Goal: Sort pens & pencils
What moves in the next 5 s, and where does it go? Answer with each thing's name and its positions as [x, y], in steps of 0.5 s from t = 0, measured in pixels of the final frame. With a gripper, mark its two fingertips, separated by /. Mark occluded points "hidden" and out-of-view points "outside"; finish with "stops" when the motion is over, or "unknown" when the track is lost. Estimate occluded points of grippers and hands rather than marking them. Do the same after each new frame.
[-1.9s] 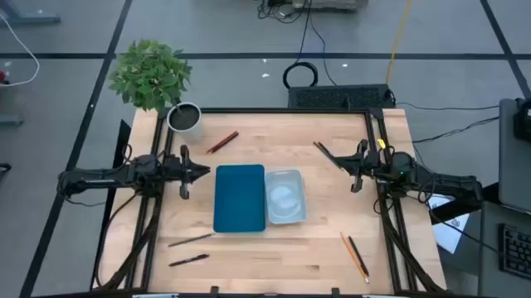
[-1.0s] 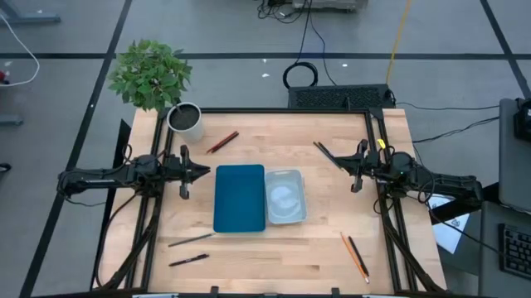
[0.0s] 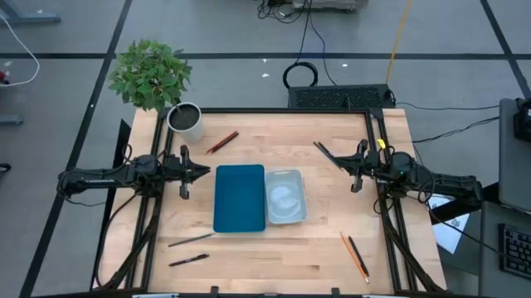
robot's left gripper: [211, 169]/[211, 171] [211, 169]/[211, 171] [211, 169]/[211, 171] [211, 169]/[211, 171] [211, 169]/[211, 171] [211, 169]/[211, 171] [209, 163]/[209, 166] [211, 144]/[211, 144] [216, 147]/[216, 147] stops
robot's right gripper: [334, 161]/[334, 161] [334, 161]/[334, 161] [334, 161]/[334, 161] [334, 161]/[334, 161] [334, 161]/[334, 161] [337, 156]/[337, 156] [350, 140]/[350, 140] [324, 135]/[325, 135] [324, 144]/[331, 138] [320, 145]/[326, 140] [321, 147]/[327, 143]

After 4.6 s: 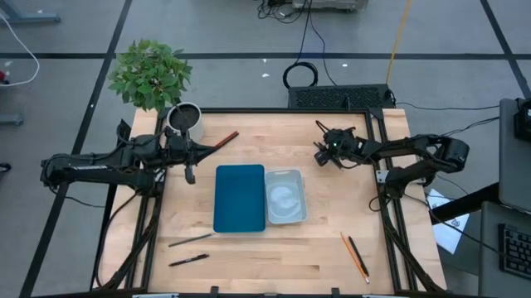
black pen: [330, 155] [331, 154] [331, 154] [331, 154] [332, 154] [333, 154] [333, 154] [332, 149] [307, 151] [293, 152] [285, 159]
robot's left gripper: [217, 149]/[217, 149] [217, 149]/[217, 149] [217, 150]/[217, 150] [217, 150]/[217, 150] [217, 150]/[217, 150] [217, 150]/[217, 150] [217, 149]/[217, 151] [217, 151]/[217, 152] [230, 148]/[230, 150] [247, 151]/[247, 151] [248, 160]/[248, 160]
robot's right gripper: [320, 146]/[326, 141] [321, 147]/[327, 142] [320, 144]/[326, 139] [325, 145]/[332, 141] [326, 148]/[332, 143] [329, 152]/[332, 150] [331, 153]/[332, 152] [328, 144]/[328, 144] [303, 149]/[303, 148] [289, 148]/[289, 147] [278, 156]/[278, 155]

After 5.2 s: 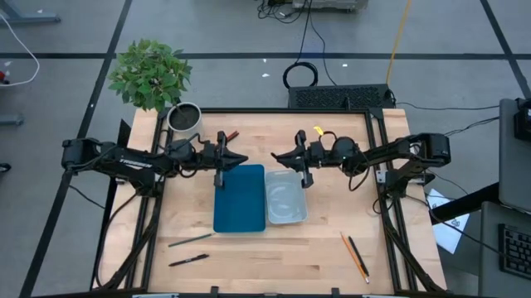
black pen: [281, 162] [282, 164] [283, 166] [284, 167] [280, 167] [277, 168] [274, 168] [257, 165] [240, 162] [235, 169] [238, 183]
robot's left gripper: [248, 158]/[248, 158] [243, 155]/[243, 155] [246, 162]/[246, 163] [259, 158]/[259, 171] [279, 162]/[279, 176] [282, 165]/[281, 178] [281, 168]/[281, 173] [281, 169]/[281, 171] [257, 157]/[258, 159] [235, 158]/[235, 160] [238, 179]/[238, 181]
robot's right gripper: [278, 158]/[277, 157] [276, 160]/[276, 159] [275, 162]/[275, 161] [276, 164]/[276, 163] [277, 168]/[277, 167] [273, 169]/[272, 168] [271, 169]/[271, 168] [271, 172]/[270, 167] [288, 165]/[288, 153] [300, 170]/[300, 159] [300, 170]/[299, 159]

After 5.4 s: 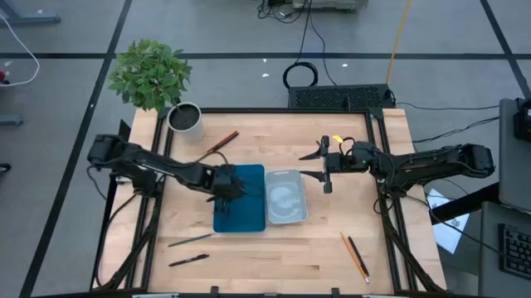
black pen: [358, 256] [358, 256] [358, 256] [358, 256] [358, 256] [358, 256] [358, 256] [358, 256] [360, 256] [359, 257] [366, 247]
robot's left gripper: [236, 192]/[236, 194] [239, 189]/[239, 196] [237, 163]/[239, 171] [218, 151]/[220, 159] stops
robot's right gripper: [300, 170]/[299, 160] [300, 171]/[299, 160] [300, 171]/[299, 160] [300, 170]/[299, 159] [300, 170]/[299, 159] [311, 199]/[310, 190] [350, 235]/[354, 229] [354, 241]/[357, 237] [350, 242]/[353, 238] [353, 238]/[356, 235] [356, 235]/[356, 235]

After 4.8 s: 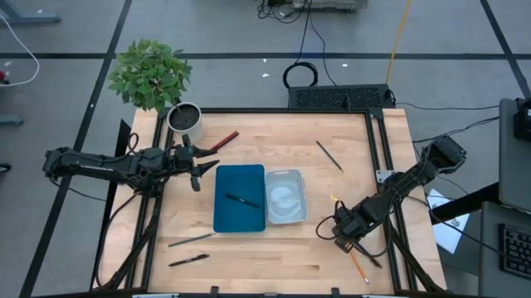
black pen: [366, 252] [367, 239] [367, 241] [367, 243] [367, 242] [368, 239] [348, 220] [324, 187] [295, 160] [290, 164] [290, 164]
robot's left gripper: [218, 152]/[220, 161] [218, 152]/[220, 161] [218, 152]/[220, 161] [218, 152]/[220, 161] [218, 152]/[220, 161] [218, 152]/[220, 161] [218, 152]/[220, 161] [218, 152]/[220, 161] [224, 153]/[225, 162] [238, 155]/[239, 164] [237, 156]/[237, 165]
robot's right gripper: [357, 235]/[357, 234] [349, 223]/[349, 222] [348, 227]/[348, 227] [360, 234]/[363, 228] [358, 234]/[362, 229] [362, 229]/[362, 228] [342, 215]/[342, 215] [320, 181]/[320, 180] [293, 157]/[293, 156] [290, 160]/[290, 160] [290, 160]/[290, 160]

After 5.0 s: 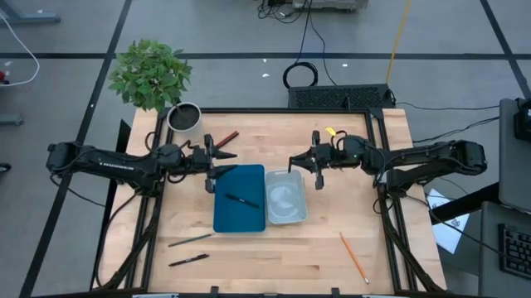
black pen: [290, 164] [276, 169] [270, 172] [270, 173] [267, 170] [261, 165] [229, 160] [228, 166] [234, 182] [239, 190] [242, 186]
robot's left gripper: [237, 156]/[237, 165] [259, 161]/[259, 170] [272, 172]/[272, 181] [275, 171]/[275, 179] [273, 172]/[273, 174] [261, 165]/[262, 167] [232, 159]/[232, 160] [232, 169]/[232, 171] [238, 190]/[238, 192] [239, 189]/[239, 197] [239, 172]/[240, 182]
robot's right gripper: [290, 160]/[290, 160] [273, 165]/[273, 164] [272, 169]/[272, 168] [272, 169]/[272, 169] [272, 169]/[272, 169] [279, 173]/[277, 162] [298, 173]/[296, 159] stops

